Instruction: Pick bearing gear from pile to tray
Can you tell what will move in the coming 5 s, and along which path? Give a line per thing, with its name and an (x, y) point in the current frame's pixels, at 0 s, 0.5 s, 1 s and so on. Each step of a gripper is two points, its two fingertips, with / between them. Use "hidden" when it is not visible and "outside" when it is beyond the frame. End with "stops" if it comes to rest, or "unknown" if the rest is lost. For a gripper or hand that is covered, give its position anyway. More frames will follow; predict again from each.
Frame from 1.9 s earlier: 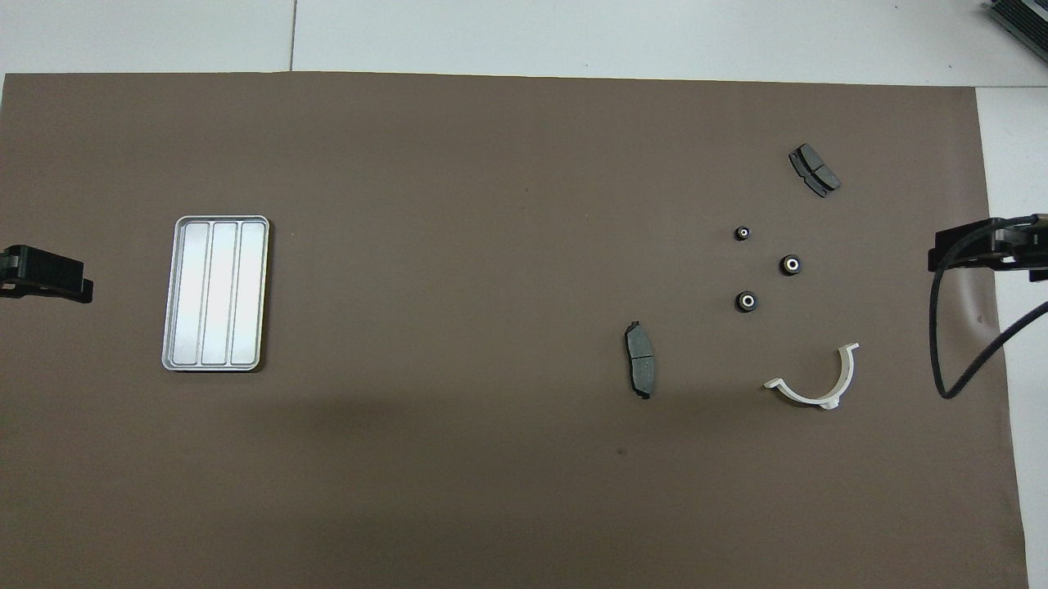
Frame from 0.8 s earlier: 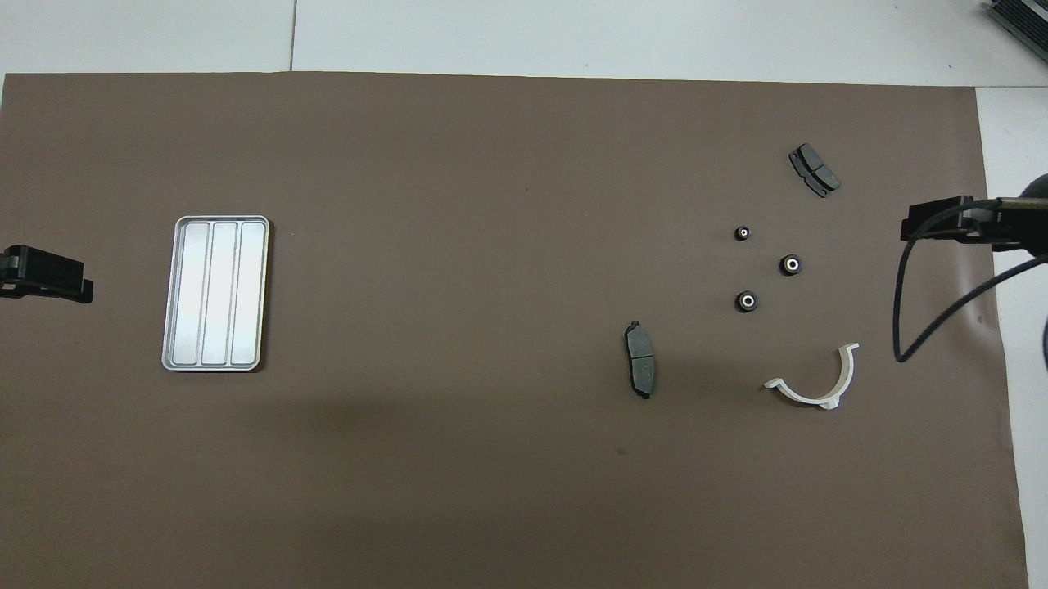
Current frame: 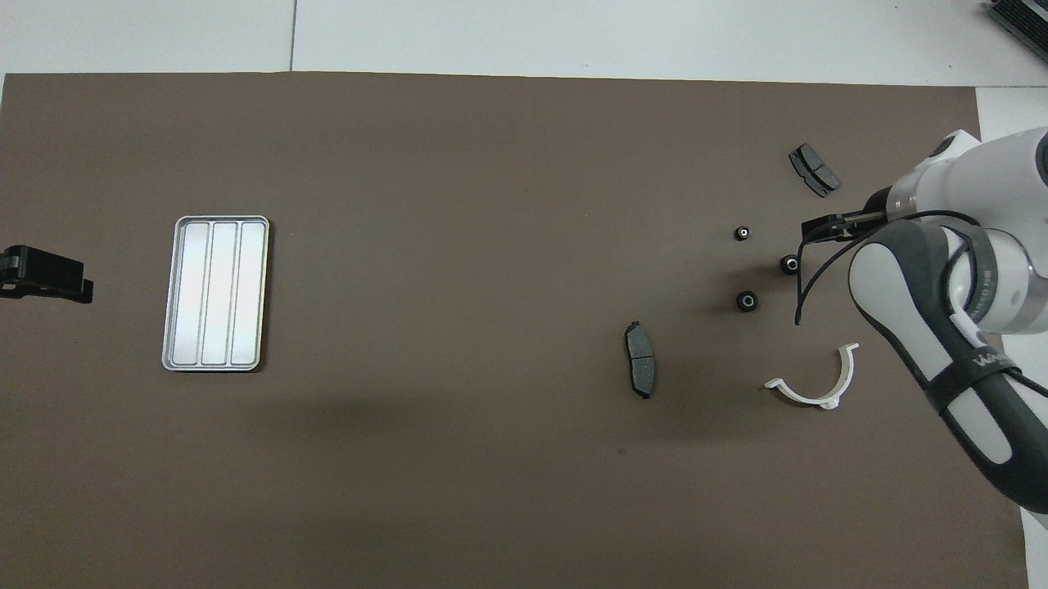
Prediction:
black bearing gear: (789, 265) (789, 265) (789, 265) (789, 265) (789, 265) hidden hidden hidden hidden (504, 280) (504, 280)
robot's left gripper: (79, 291)/outside (79, 291)/outside (79, 291)/outside (79, 291)/outside (79, 291)/outside (79, 291)/outside (79, 292)/outside (86, 302)/outside (132, 266)/(40, 275) (349, 240)/(270, 249) (479, 223)/(411, 229)
robot's right gripper: (862, 231)/(803, 237) (832, 242)/(780, 256) (805, 250)/(767, 261) (805, 255)/(771, 265) (798, 259)/(777, 265) (794, 250)/(773, 253) (652, 245)/(629, 244) (530, 276)/(509, 272) (517, 277)/(486, 271) (629, 228)/(568, 217) (783, 252)/(722, 259)

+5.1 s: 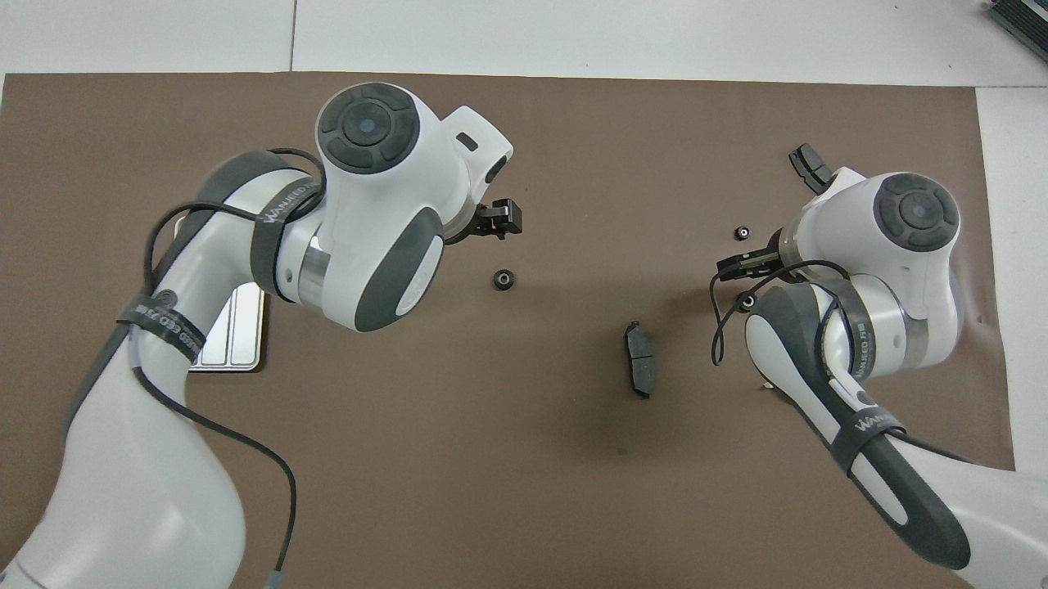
black bearing gear: (504, 280) (504, 280) (504, 280) hidden hidden hidden hidden hidden (224, 203) (201, 243) (203, 290)
robot's left gripper: (495, 228)/(429, 232) (531, 251)/(472, 250) (525, 265)/(469, 260) (533, 278)/(478, 271) (531, 287)/(477, 277) (524, 286)/(484, 277) (515, 282)/(494, 278) (459, 240)/(437, 238) (289, 194)/(266, 196) (200, 256)/(178, 257) (209, 284)/(173, 284)
robot's right gripper: (787, 260)/(729, 270) (773, 285)/(722, 298) (761, 301)/(731, 309) (755, 303)/(735, 307) (756, 294)/(736, 298) (785, 262)/(761, 261) (779, 256)/(754, 254) (744, 261)/(719, 258) (558, 285)/(535, 279) (480, 303)/(460, 298) (510, 284)/(463, 270)

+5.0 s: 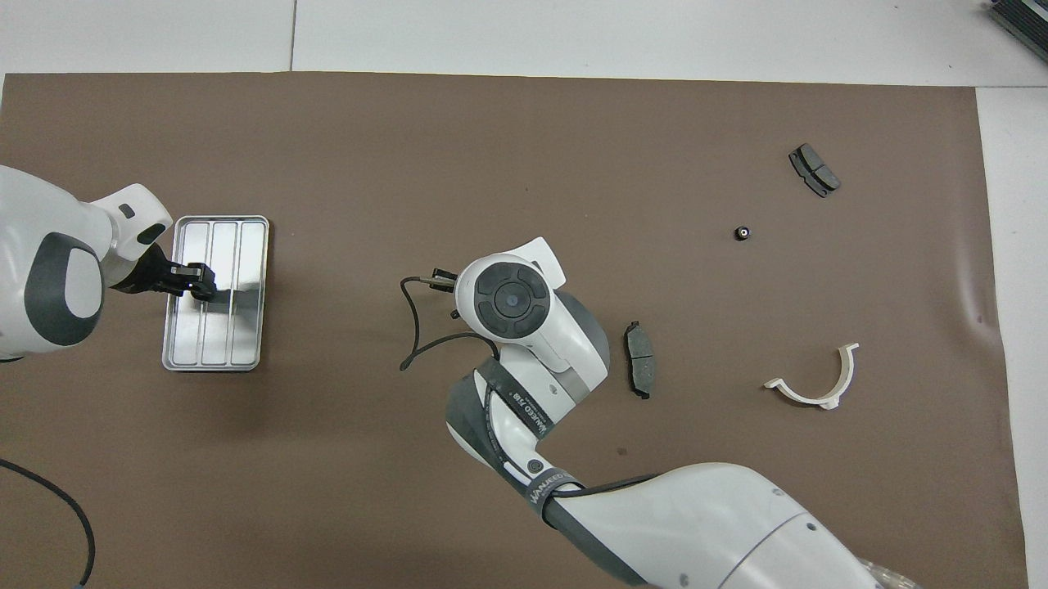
black bearing gear: hidden (475, 293) (475, 293) hidden hidden hidden hidden hidden (270, 239) (226, 273) (228, 302)
robot's left gripper: (207, 285)/(175, 285) (227, 249)/(167, 249) (389, 249)/(329, 259) (509, 276)/(449, 280) (506, 271)/(450, 272) (496, 285)/(451, 285) (483, 290)/(462, 289) (447, 258)/(426, 259) (314, 222)/(292, 223) (232, 269)/(210, 266) (233, 302)/(212, 299)
robot's right gripper: (501, 290)/(458, 278) (668, 225)/(604, 205) (810, 218)/(747, 220) (778, 229)/(737, 232) (759, 231)/(731, 233) (755, 237)/(728, 239) (747, 236)/(733, 237) (760, 222)/(745, 222) (655, 241)/(639, 238) (524, 271)/(509, 268) (493, 283)/(476, 279)

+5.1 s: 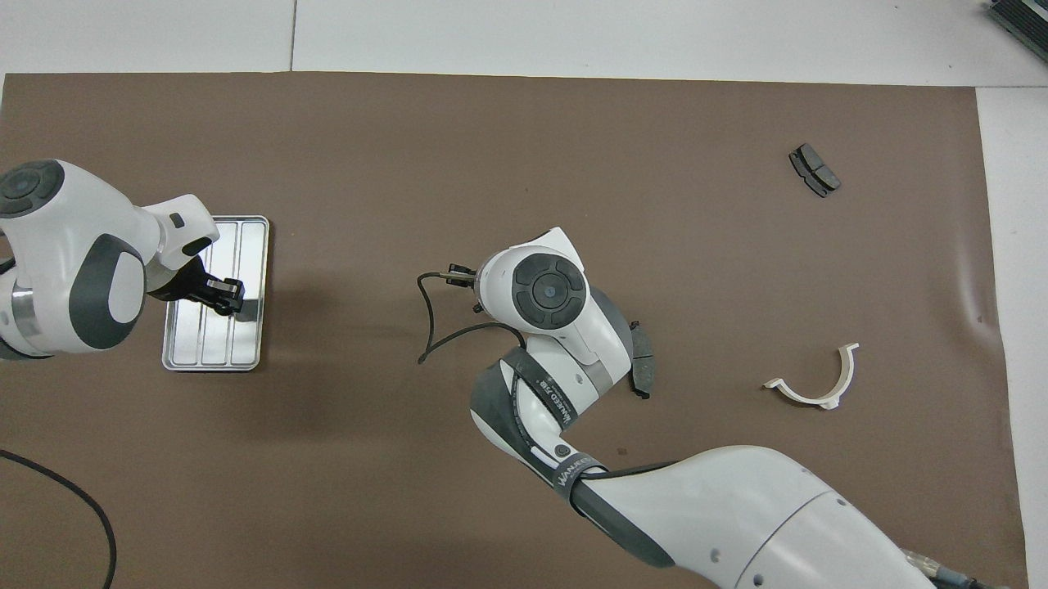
robot's left gripper: (234, 306)/(213, 303) (241, 305)/(186, 296) (332, 264)/(274, 261) (467, 269)/(408, 267) (508, 257)/(451, 252) (501, 263)/(454, 256) (511, 284)/(469, 276) (503, 279)/(472, 274) (494, 279)/(480, 276) (410, 227)/(395, 227) (264, 202)/(249, 202)
robot's right gripper: (496, 282)/(473, 277) (610, 215)/(551, 195) (810, 178)/(740, 160) (885, 209)/(806, 181) (991, 248)/(903, 217) outside/(1005, 272) outside/(984, 279) outside/(976, 291) (1040, 297)/(946, 285) (1023, 296)/(930, 283) (1028, 297)/(934, 283)

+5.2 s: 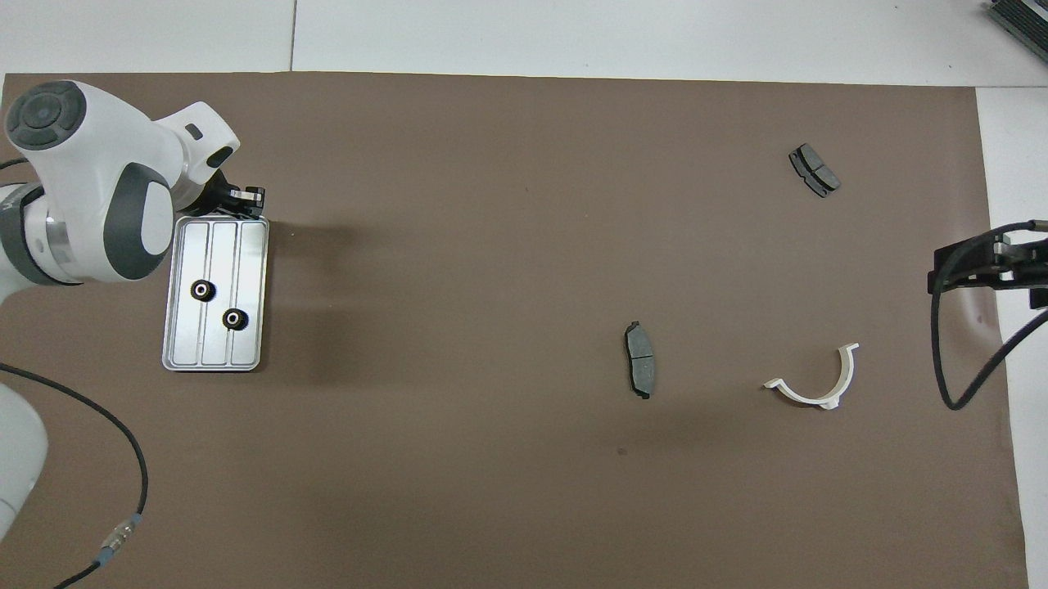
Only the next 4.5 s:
robot's left gripper: (228, 223)/(214, 222) (228, 232)/(182, 227) (190, 213)/(123, 208) (145, 245)/(62, 246) (130, 308)/(40, 309) (131, 290)/(42, 291) (130, 266)/(40, 274) stops

